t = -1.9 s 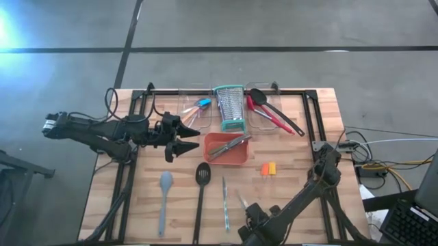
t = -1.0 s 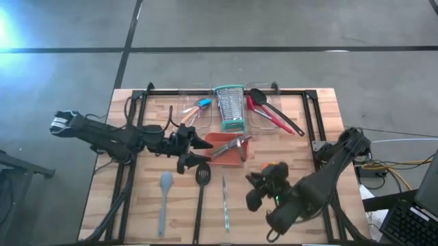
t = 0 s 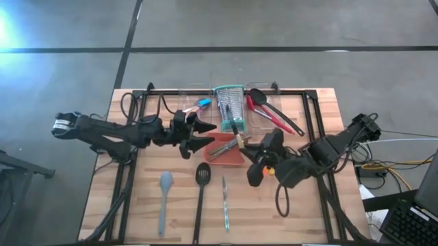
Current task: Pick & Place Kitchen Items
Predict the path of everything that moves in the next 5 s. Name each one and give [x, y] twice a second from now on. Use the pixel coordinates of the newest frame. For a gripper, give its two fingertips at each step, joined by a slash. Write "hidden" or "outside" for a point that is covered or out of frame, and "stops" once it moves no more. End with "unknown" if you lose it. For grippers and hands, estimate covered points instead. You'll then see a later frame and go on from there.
knife with light wooden handle: [235, 130] [223, 133] [214, 127] [206, 122] [205, 122] [205, 124] [206, 130] [207, 135] [213, 140] [224, 144] [226, 146]
robot's left gripper: [217, 128]/[215, 139] [217, 131]/[211, 144] [216, 127]/[209, 141] [216, 123]/[210, 137] [214, 127]/[213, 130] [214, 127]/[213, 129] [219, 131]/[219, 132] [217, 132]/[218, 134] [220, 143]/[221, 145] [225, 145]/[226, 147] [226, 144]/[228, 150]
robot's right gripper: [242, 149]/[243, 147] [229, 150]/[230, 149] [218, 143]/[219, 141] [211, 139]/[212, 137] [211, 138]/[212, 136] [223, 137]/[225, 131] [262, 117]/[267, 112] [260, 120]/[265, 115] [262, 118]/[267, 113] [262, 118]/[267, 114] [266, 116]/[270, 112]

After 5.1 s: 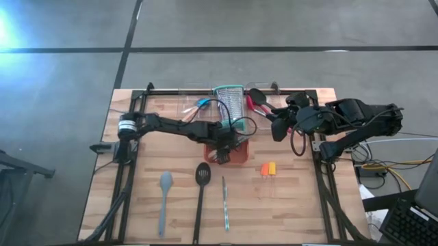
yellow silicone spatula with clear handle: [272, 179] [272, 179] [272, 179] [272, 179] [272, 179] [272, 179] [272, 179] [272, 179] [272, 179] [271, 176] [269, 169]
robot's left gripper: [224, 142]/[226, 151] [225, 132]/[228, 142] [217, 124]/[221, 136] [207, 130]/[209, 143] [198, 132]/[199, 144] [187, 125]/[188, 138] stops
robot's right gripper: [266, 115]/[271, 112] [268, 115]/[272, 111] [267, 120]/[272, 115] [267, 138]/[271, 134] [273, 163]/[279, 159] [280, 165]/[288, 160] [271, 171]/[279, 166] [271, 171]/[278, 165] [268, 173]/[275, 168] [270, 171]/[273, 169] [273, 165]/[273, 165]

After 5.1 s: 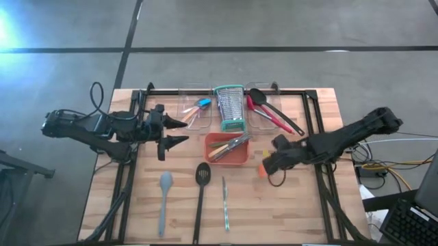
yellow silicone spatula with clear handle: [268, 167] [254, 139] [239, 137] [235, 137] [233, 137] [230, 134] [215, 115] [196, 91] [194, 97] [195, 104] [194, 106]
robot's left gripper: [188, 125]/[189, 137] [214, 129]/[215, 141] [230, 137]/[227, 148] [236, 137]/[233, 148] [239, 143]/[238, 145] [237, 143]/[237, 143] [224, 125]/[224, 125] [197, 95]/[197, 96] [198, 103]/[198, 104] [198, 108]/[198, 109] [195, 111]/[195, 111]
robot's right gripper: [269, 160]/[269, 160] [251, 131]/[252, 131] [236, 129]/[237, 129] [231, 129]/[232, 128] [230, 129]/[231, 129] [235, 127]/[237, 124] [267, 126]/[273, 119] [276, 124]/[283, 118] stops

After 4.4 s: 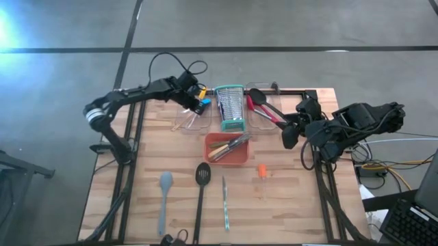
yellow silicone spatula with clear handle: [196, 103] [194, 105] [193, 107] [196, 110] [205, 115] stops
robot's left gripper: [198, 107]/[198, 108] [196, 110]/[196, 110] [194, 110]/[195, 111] [194, 110]/[197, 112] [203, 110]/[206, 112] [190, 86]/[192, 90] [167, 127]/[169, 132] [168, 160]/[172, 163] [165, 187]/[170, 190] [159, 211]/[171, 213] [157, 219]/[169, 221]
robot's right gripper: [276, 123]/[283, 117] [276, 123]/[283, 117] [276, 123]/[283, 117] [276, 123]/[283, 117] [276, 123]/[283, 117] [275, 123]/[282, 117] [274, 123]/[281, 117] [275, 126]/[281, 118] [281, 132]/[286, 123] stops

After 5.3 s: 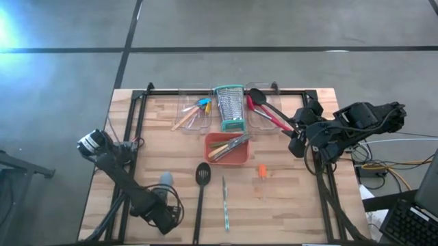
blue-grey spoon: [164, 202] [165, 202] [167, 202] [178, 182] [182, 148] [197, 134] [215, 125] [233, 116] [233, 115] [235, 114] [259, 98]
robot's left gripper: [153, 215]/[165, 216] [157, 216]/[168, 218] [161, 216]/[165, 216] [174, 202]/[177, 202] [189, 169]/[192, 171] [194, 136]/[196, 139] [221, 129]/[222, 133] [234, 133]/[234, 136] [237, 133]/[236, 137] [238, 132]/[237, 136] [231, 121]/[230, 135]
robot's right gripper: [282, 131]/[287, 122] [282, 129]/[287, 120] [282, 128]/[287, 118] [282, 128]/[287, 119] [277, 128]/[283, 119] [254, 130]/[258, 121] [234, 140]/[238, 130] [234, 135]/[237, 125] [232, 128]/[236, 120] [229, 127]/[230, 125] [252, 113]/[253, 111]

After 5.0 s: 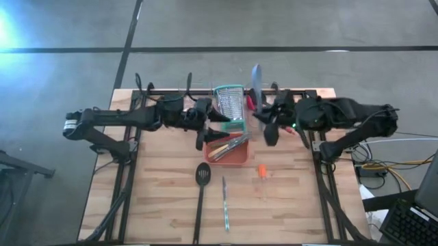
blue-grey spoon: [259, 98] [268, 87] [271, 94] [272, 99] [272, 103] [272, 107] stops
robot's left gripper: [231, 121]/[230, 135] [218, 104]/[217, 119] [215, 103]/[213, 117] [215, 103]/[213, 118] [215, 103]/[213, 118] [215, 103]/[213, 118] [215, 104]/[213, 118] [215, 105]/[213, 119] [215, 110]/[214, 123] [214, 113]/[213, 127] [210, 121]/[211, 133]
robot's right gripper: [252, 113]/[253, 111] [271, 100]/[272, 99] [273, 104]/[275, 102] [273, 109]/[275, 108] [277, 116]/[278, 115] [275, 117]/[276, 116] [273, 117]/[277, 115] [272, 105]/[277, 103] [273, 118]/[278, 115] [260, 155]/[264, 150] [260, 174]/[264, 170]

